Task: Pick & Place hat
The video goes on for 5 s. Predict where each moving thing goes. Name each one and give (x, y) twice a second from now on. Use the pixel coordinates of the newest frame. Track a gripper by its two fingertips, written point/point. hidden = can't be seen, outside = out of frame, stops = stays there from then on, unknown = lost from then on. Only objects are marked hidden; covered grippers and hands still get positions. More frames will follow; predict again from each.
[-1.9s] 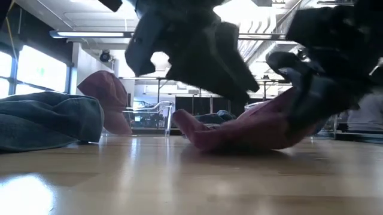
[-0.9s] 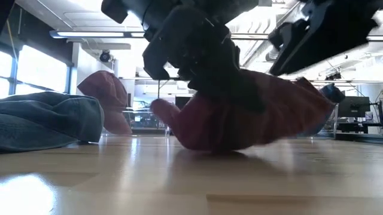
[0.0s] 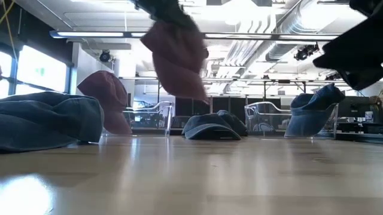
red baseball cap: (177, 57) (144, 82) (127, 98) (123, 100) (123, 100) (122, 102) stops
robot's left gripper: (193, 29)/(193, 29) (155, 57)/(155, 57) (136, 78)/(136, 78) (120, 66)/(127, 68) (150, 56)/(155, 51) (121, 86)/(122, 86) (138, 45)/(139, 45) (136, 61)/(136, 60) (125, 71)/(124, 70) stops
robot's right gripper: (325, 50)/(316, 62) (324, 42)/(314, 54) (322, 42)/(313, 54) (325, 42)/(315, 54) (321, 42)/(312, 54) (321, 41)/(311, 53) (335, 33)/(322, 48) (265, 24)/(262, 31) (213, 70)/(220, 71) (212, 108)/(219, 106) (222, 119)/(223, 119)

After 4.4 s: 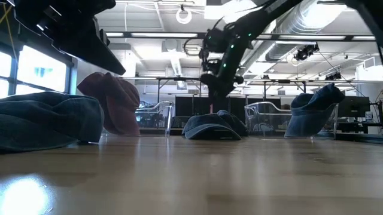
blue denim cap: (214, 126) (214, 126) (215, 124) (217, 120) (220, 121) (225, 129) (255, 133) (270, 130) (268, 131) (271, 130) (274, 126)
robot's left gripper: (124, 71)/(124, 71) (125, 71)/(124, 71) (129, 64)/(129, 64) (104, 2)/(103, 1) outside (188, 62)/(188, 61) (179, 117)/(179, 117) (212, 90)/(212, 90) (220, 132)/(200, 154) (219, 128)/(212, 139) (249, 88)/(246, 90)
robot's right gripper: (210, 102)/(218, 100) (219, 118)/(223, 117) (215, 86)/(216, 86) (222, 76)/(222, 76) (304, 116)/(291, 124) (249, 96)/(251, 100) (318, 133)/(318, 133) (261, 93)/(259, 95) (268, 126)/(267, 126) (287, 130)/(284, 129) (328, 126)/(327, 126)

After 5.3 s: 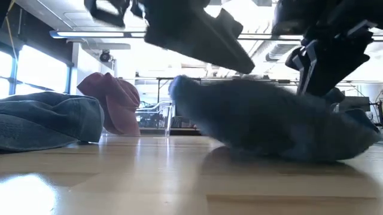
blue denim cap: (272, 121) (269, 132) (275, 136) (268, 129) (272, 132) (268, 131) (268, 132) (273, 132) (282, 132) (290, 133) (272, 131)
robot's left gripper: (250, 72)/(236, 69) (180, 89)/(174, 91) (180, 128)/(180, 130) (169, 136)/(167, 139) (170, 127)/(167, 131) (178, 97)/(172, 100) (195, 100)/(187, 101) (191, 128)/(175, 138) (206, 130)/(197, 143) (218, 102)/(218, 102) (206, 101)/(206, 102)
robot's right gripper: (303, 106)/(300, 107) (245, 126)/(238, 121) (238, 146)/(237, 146) (231, 99)/(231, 99) (240, 140)/(240, 140) (241, 97)/(236, 100) (242, 129)/(233, 130) (257, 115)/(256, 115) (249, 139)/(249, 139) (276, 142)/(276, 142) (261, 109)/(261, 109)

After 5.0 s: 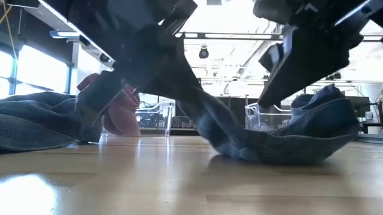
blue denim cap: (272, 131) (269, 131) (265, 121) (264, 116) (271, 124) (268, 116) (255, 76) (266, 47) (278, 79) (291, 99) (299, 106)
robot's left gripper: (206, 101)/(206, 102) (206, 92)/(201, 101) (193, 96)/(192, 96) (186, 87)/(186, 87) (185, 91)/(184, 91) (196, 95)/(185, 105) (132, 77)/(123, 92) (151, 113)/(146, 129) (155, 111)/(150, 127) (155, 113)/(149, 130) (155, 114)/(149, 130)
robot's right gripper: (261, 109)/(261, 109) (237, 137)/(234, 134) (309, 153)/(302, 151) (313, 113)/(307, 114) (283, 122)/(257, 117) (258, 140)/(256, 138) (242, 35)/(242, 36) (266, 16)/(267, 16) (273, 50)/(273, 50) (289, 78)/(290, 78) (302, 77)/(308, 75)

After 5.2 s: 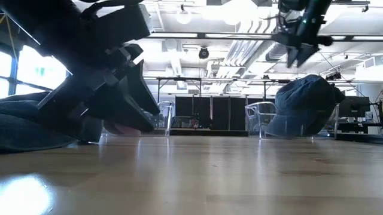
robot's left gripper: (158, 112)/(153, 128) (163, 120)/(157, 135) (163, 117)/(159, 132) (166, 117)/(161, 131) (167, 116)/(162, 130) (167, 117)/(162, 131) (167, 117)/(162, 131) (167, 117)/(162, 132) (165, 115)/(161, 128) (73, 68)/(63, 64) (58, 65)/(55, 70)
robot's right gripper: (289, 68)/(298, 67) (284, 105)/(284, 105) (289, 89)/(289, 89) (319, 97)/(319, 97) (316, 98)/(316, 98) (331, 99)/(331, 99) (322, 102)/(322, 102) (320, 104)/(320, 104) (295, 88)/(295, 88) (263, 65)/(263, 65) (263, 61)/(263, 61)

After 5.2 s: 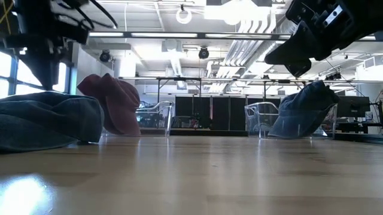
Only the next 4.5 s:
blue denim cap: (48, 121) (100, 113) (152, 105) (205, 97) (265, 122) (259, 124) (254, 124) (241, 125) (255, 127) (270, 129)
robot's left gripper: (57, 82)/(51, 87) (57, 109)/(47, 112) (119, 62)/(119, 61) (179, 88)/(179, 88) (184, 91)/(174, 85) (188, 93)/(189, 99) (221, 105)/(224, 112) (205, 99)/(211, 109) (186, 104)/(191, 116) (168, 82)/(172, 93)
robot's right gripper: (265, 60)/(265, 60) (265, 59)/(265, 59) (265, 57)/(265, 57) (272, 52)/(272, 52) (270, 57)/(270, 57) (266, 77)/(263, 81) (297, 100)/(288, 109) (267, 83)/(264, 86) (283, 147)/(283, 147) (285, 94)/(284, 95)

